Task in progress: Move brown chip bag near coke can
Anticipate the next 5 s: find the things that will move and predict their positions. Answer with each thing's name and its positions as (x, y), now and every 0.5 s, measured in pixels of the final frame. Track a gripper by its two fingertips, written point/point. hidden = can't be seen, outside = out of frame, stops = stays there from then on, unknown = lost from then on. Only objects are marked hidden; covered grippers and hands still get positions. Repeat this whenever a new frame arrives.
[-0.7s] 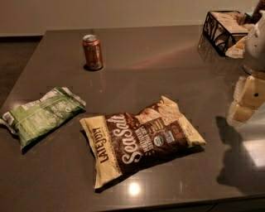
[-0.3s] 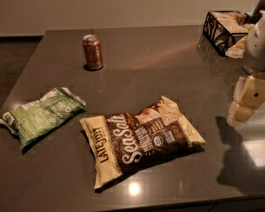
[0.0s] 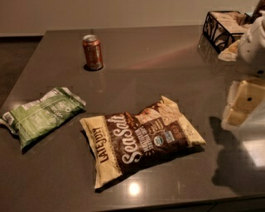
brown chip bag: (140, 138) (140, 138) (140, 138) (140, 138) (140, 138) (140, 133) (143, 111) (148, 88) (150, 75) (146, 66) (140, 66)
robot gripper: (227, 128)/(219, 57) (206, 140)/(191, 70) (192, 150)/(173, 82) (181, 159)/(160, 93) (172, 155)/(154, 105) (165, 138)/(155, 110) (165, 109)/(160, 92) (166, 85)/(165, 72) (165, 74)/(164, 62) (159, 66)/(159, 55) (151, 65)/(154, 55)

